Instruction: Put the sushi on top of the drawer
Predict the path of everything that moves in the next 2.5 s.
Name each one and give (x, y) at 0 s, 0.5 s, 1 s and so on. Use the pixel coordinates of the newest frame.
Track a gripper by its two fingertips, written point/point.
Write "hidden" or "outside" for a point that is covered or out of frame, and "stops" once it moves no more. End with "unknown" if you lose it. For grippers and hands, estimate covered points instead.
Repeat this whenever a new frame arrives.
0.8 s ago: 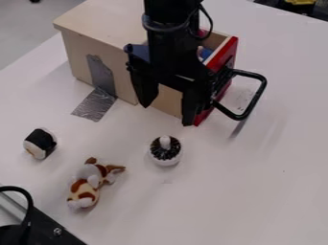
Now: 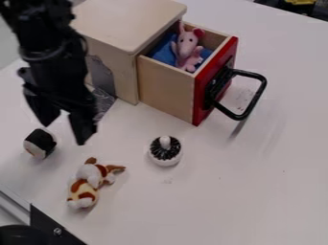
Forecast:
black and white toy sushi roll: (40, 144) (40, 144) (40, 145) (41, 141) (50, 75) (66, 11)
black robot gripper: (46, 125)/(81, 143) (26, 132)/(56, 150) (21, 142)/(48, 159) (23, 146)/(43, 157) (34, 83)/(55, 90) (52, 17)/(73, 22)

